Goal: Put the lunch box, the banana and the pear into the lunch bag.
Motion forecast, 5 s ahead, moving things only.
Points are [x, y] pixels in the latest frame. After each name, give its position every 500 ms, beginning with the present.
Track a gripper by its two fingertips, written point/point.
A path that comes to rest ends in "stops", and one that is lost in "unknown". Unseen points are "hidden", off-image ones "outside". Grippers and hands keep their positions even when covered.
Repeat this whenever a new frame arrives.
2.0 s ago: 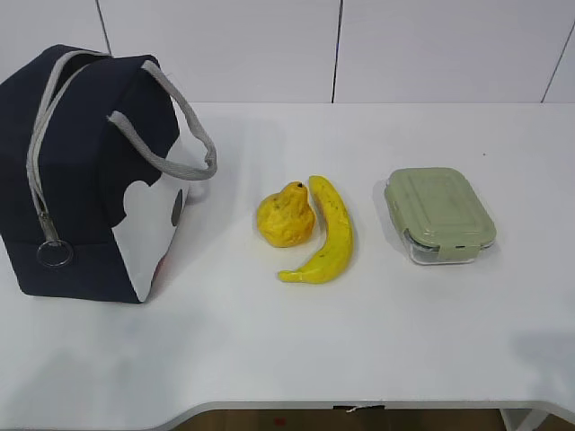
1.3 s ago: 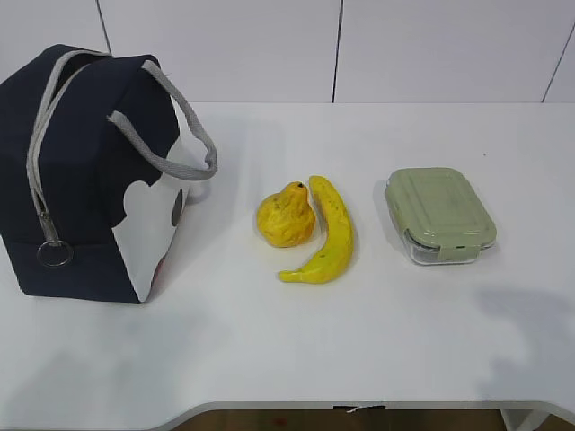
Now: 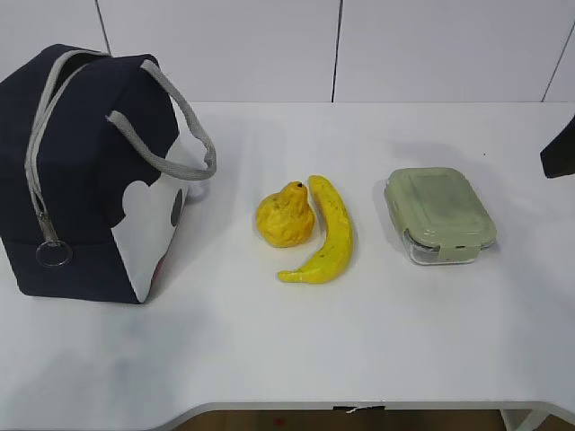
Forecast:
robot's right gripper: [550, 164]/outside [543, 179]/outside [502, 191]/[540, 194] [536, 155]/[563, 170] [503, 174]/[527, 192] [504, 172]/[527, 189] [498, 171]/[521, 188] [487, 164]/[512, 184] [481, 184]/[505, 203] [470, 195]/[493, 216] [464, 188]/[486, 210]

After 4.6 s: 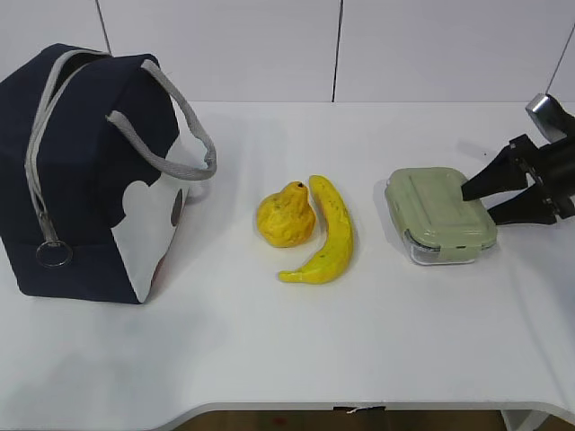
green-lidded lunch box: [439, 215] [438, 215] [435, 215] [432, 215] [429, 214] [429, 213] [428, 213] [427, 212] stops
robot's right gripper: [468, 195]/[490, 217] [462, 188]/[483, 210] [447, 195]/[468, 214] [447, 200]/[463, 216] [447, 199]/[460, 213] [447, 199]/[460, 213] [446, 198]/[459, 212] [446, 197]/[459, 212] [445, 194]/[458, 211] [446, 191]/[460, 207] [447, 190]/[461, 206]

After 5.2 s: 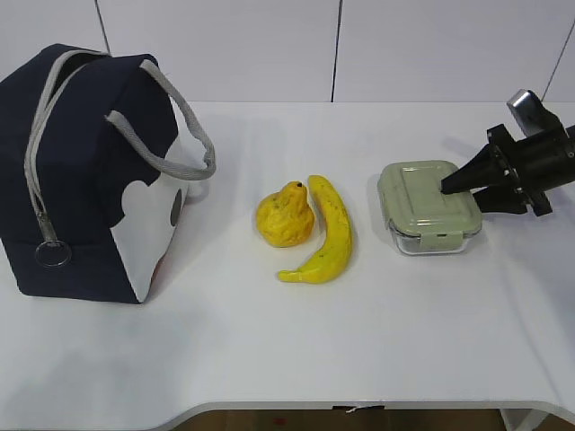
navy lunch bag: [95, 175] [95, 175] [95, 175] [95, 175] [95, 175] [95, 175] [95, 175] [95, 175] [94, 175] [100, 175] [123, 172]
green-lidded lunch box: [429, 207] [429, 205] [431, 193] [420, 166] [389, 143] [362, 120] [358, 113] [354, 106] [351, 102] [351, 102] [347, 83]
robot's left gripper: outside outside outside outside outside outside outside outside outside/[21, 99] [9, 128]/[19, 126] [70, 115]/[71, 114]
robot's right gripper: [448, 190]/[461, 206] [447, 187]/[461, 204] [448, 178]/[462, 196] [452, 145]/[466, 164] [417, 123]/[432, 143] [379, 95]/[393, 118] [374, 78]/[389, 103] stops

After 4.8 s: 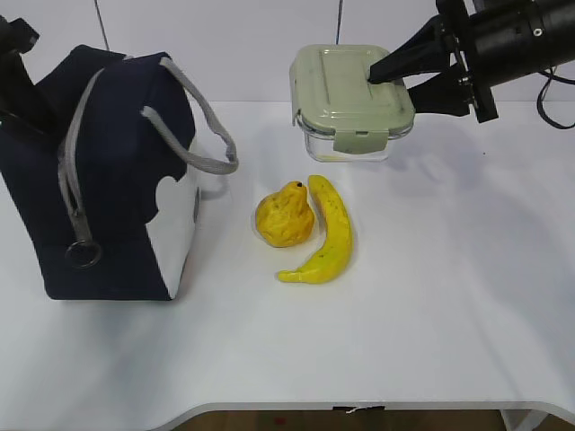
navy lunch bag: [107, 174] [148, 170] [171, 162] [171, 159] [170, 160] [170, 160] [168, 160] [165, 163] [162, 165] stops
green-lidded lunch box: [351, 102] [340, 54] [270, 26] [229, 35] [202, 49] [208, 96] [206, 121] [198, 134] [191, 148] [189, 156] [186, 161]
robot's left gripper: [45, 128]/[47, 127] [95, 117]/[97, 116] [122, 107]/[124, 106] [123, 104]/[124, 103] [120, 103]/[122, 102] [122, 97]/[123, 96] [122, 96]/[124, 95] [122, 93]/[124, 92] [132, 114]/[134, 114] [137, 127]/[139, 126] [137, 129]/[139, 128]
robot's right gripper: [372, 79]/[386, 104] [370, 35]/[383, 62] outside/[313, 30] outside/[249, 6] [234, 32]/[250, 62] [242, 106]/[259, 126] [228, 110]/[243, 133] [213, 127]/[228, 147] [206, 141]/[221, 161] [209, 156]/[224, 175] [203, 158]/[222, 179]

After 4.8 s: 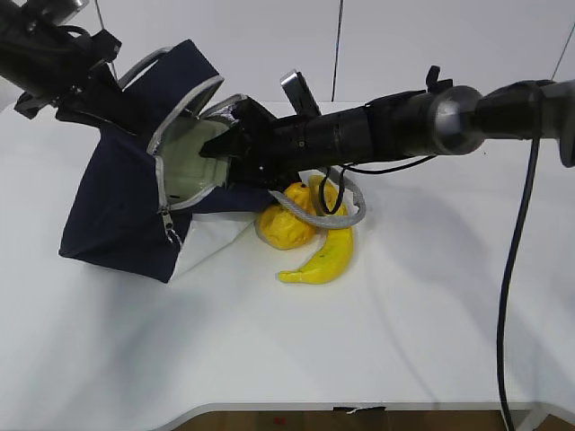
navy lunch bag: [164, 169] [161, 170] [161, 170] [156, 166] [146, 165] [140, 164] stops
green-lidded lunch box: [189, 158] [181, 167] [178, 175] [161, 182] [142, 186] hidden hidden hidden hidden hidden hidden
robot's left gripper: [138, 128]/[139, 127] [137, 131]/[139, 130] [129, 132]/[131, 131] [103, 136]/[105, 135] [83, 140]/[85, 139] [72, 139]/[73, 138] stops
robot's right gripper: [206, 154]/[224, 175] [194, 165]/[218, 186] [219, 160]/[250, 171] [230, 114]/[263, 124] [243, 62]/[279, 72] [302, 128]/[339, 128] [323, 160]/[361, 157] [329, 198]/[364, 194] [323, 219]/[358, 215] [323, 228]/[358, 224] [323, 239]/[357, 235]

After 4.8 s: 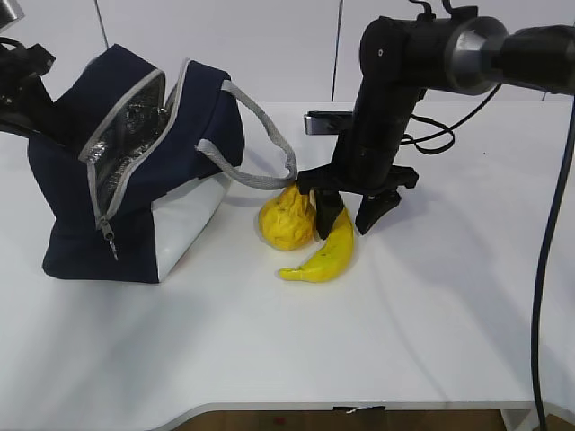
navy lunch bag: [136, 165] [136, 165] [136, 165] [136, 165] [138, 165] [143, 162] [145, 160] [147, 158] [148, 157] [151, 156] [155, 154]
yellow banana: [328, 233] [335, 235] [348, 215] [348, 155] [251, 84] [169, 76] [162, 88] [155, 100] [153, 109] [158, 116] [166, 124]
robot's left gripper: [67, 142]/[69, 141] [67, 140]/[69, 140] [66, 142]/[68, 141] [65, 142]/[67, 141] [72, 139]/[74, 139] [87, 126]/[88, 125] [95, 115]/[97, 114] [101, 108]/[102, 107] [103, 103]/[105, 102] [105, 104]/[106, 103] [111, 92]/[112, 91]
robot's right gripper: [323, 232]/[358, 228] [327, 240]/[354, 237] [333, 232]/[355, 230] [359, 165]/[383, 160] [243, 85]/[268, 98] [163, 77]/[182, 100] [145, 69]/[161, 90] [143, 99]/[158, 118] [147, 118]/[162, 136] [155, 125]/[171, 141] [162, 140]/[179, 154]

